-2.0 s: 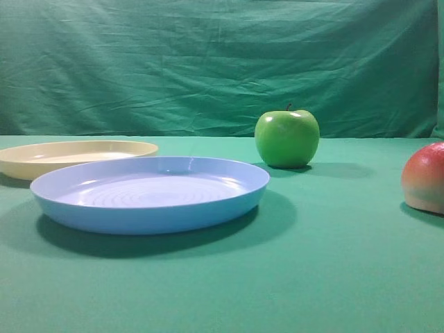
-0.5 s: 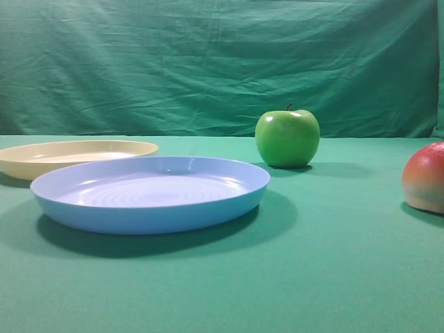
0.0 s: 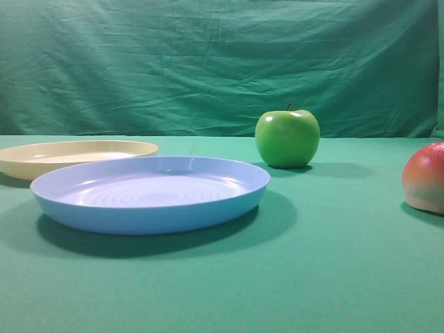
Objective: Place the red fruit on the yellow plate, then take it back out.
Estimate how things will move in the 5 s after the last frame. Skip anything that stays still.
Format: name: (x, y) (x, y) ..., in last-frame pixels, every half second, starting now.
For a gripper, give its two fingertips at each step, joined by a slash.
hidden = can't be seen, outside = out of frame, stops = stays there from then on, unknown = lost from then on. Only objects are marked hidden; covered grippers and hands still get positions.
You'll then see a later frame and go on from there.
red fruit: (437, 178) (437, 178) (437, 178) (439, 178) (440, 178) (433, 165) (365, 92) (187, 16) (122, 89) (70, 143) (69, 144)
black robot gripper: outside outside outside outside outside (417, 196)/(436, 183) (342, 111)/(380, 102) (163, 21)/(202, 15) (93, 102)/(144, 91) (40, 154)/(109, 141) (80, 99)/(139, 99)

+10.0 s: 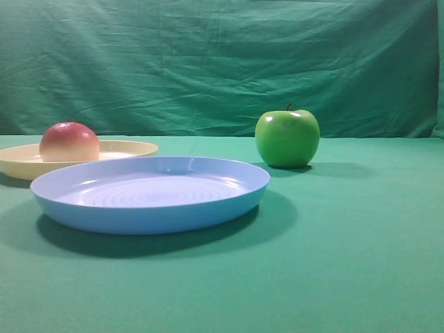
red fruit: (69, 144) (69, 144) (69, 144) (69, 144) (69, 144) (69, 144) (69, 144) (86, 117) (125, 55) hidden hidden
black robot gripper: outside outside outside outside (85, 46)/(93, 46) (68, 86)/(95, 83) (49, 135)/(98, 126) (60, 133)/(114, 121) (110, 69)/(148, 53) outside outside

